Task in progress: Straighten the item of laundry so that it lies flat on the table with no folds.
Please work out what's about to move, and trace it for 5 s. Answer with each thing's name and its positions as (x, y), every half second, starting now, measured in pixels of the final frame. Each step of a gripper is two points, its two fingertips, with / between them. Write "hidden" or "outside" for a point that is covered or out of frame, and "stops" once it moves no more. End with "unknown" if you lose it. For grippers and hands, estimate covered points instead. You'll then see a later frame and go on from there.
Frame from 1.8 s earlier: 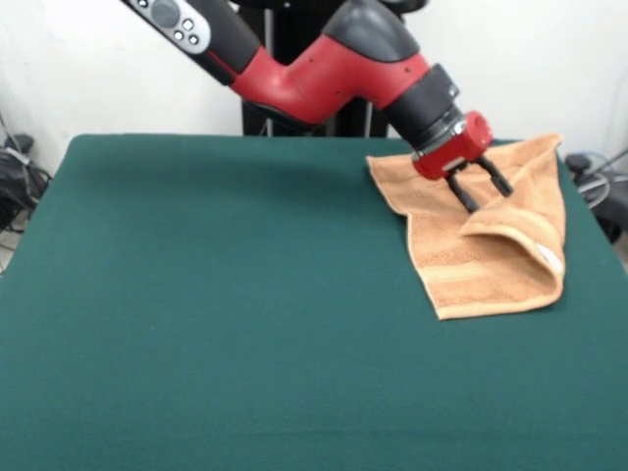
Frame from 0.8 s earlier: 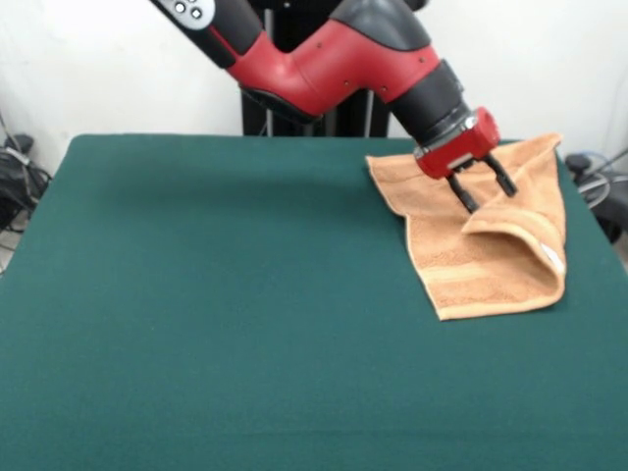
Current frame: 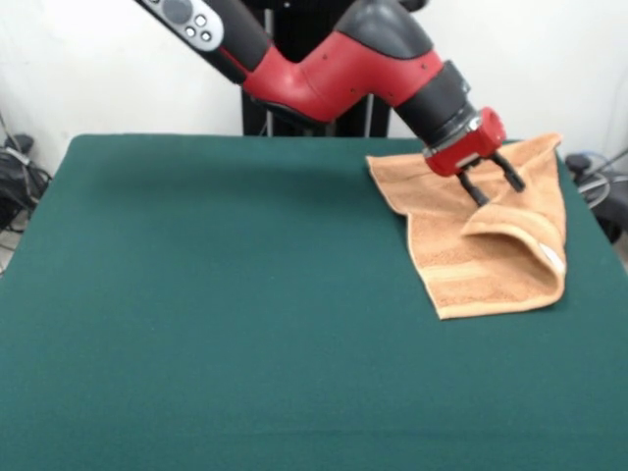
orange towel: (483, 225) (492, 219) (492, 220) (492, 220) (492, 220) (492, 220) stops
gripper: (522, 188)/(497, 201) (534, 184)/(509, 198) (532, 185)/(507, 199) (530, 185)/(505, 200) (528, 187)/(502, 201) (532, 180)/(506, 195) (550, 165)/(523, 182) (557, 164)/(529, 182) (581, 159)/(552, 178) (594, 165)/(567, 183) (591, 166)/(564, 185)

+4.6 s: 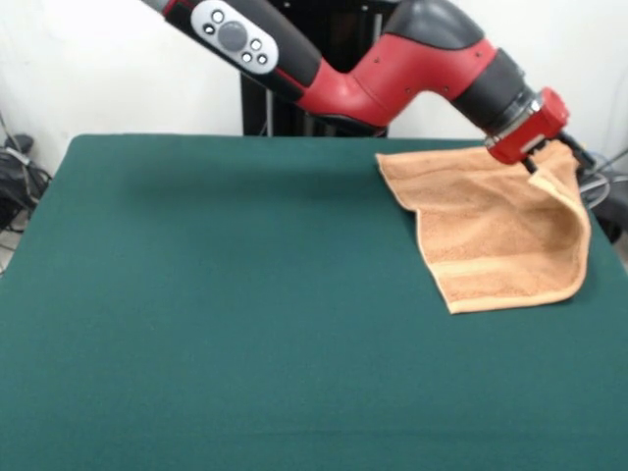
orange towel: (496, 222) (496, 222) (497, 222) (505, 222) stops
gripper: (595, 165)/(568, 183) (590, 167)/(563, 185) (592, 165)/(565, 184) (609, 157)/(581, 177) outside/(608, 156) outside/(613, 147) (580, 146)/(546, 156) (525, 157)/(492, 162) (497, 158)/(496, 158) (481, 159)/(481, 159) (468, 163)/(468, 163)

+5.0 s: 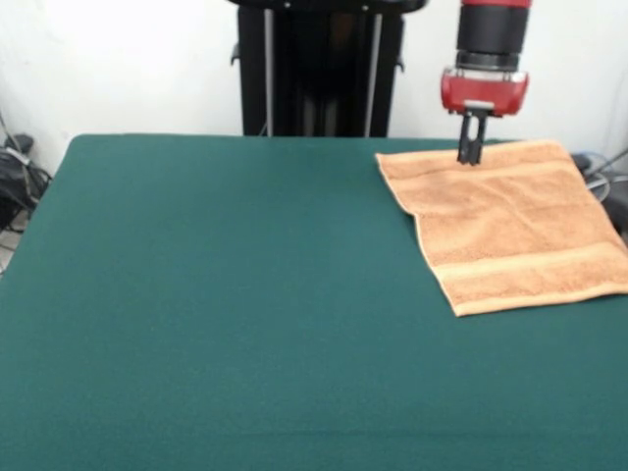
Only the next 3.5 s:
gripper: (470, 163)/(470, 163) (469, 152)/(469, 152) (440, 164)/(440, 164) (412, 185)/(412, 185) (443, 198)/(443, 198) (454, 200)/(454, 200) (441, 199)/(441, 199) (456, 193)/(456, 193)

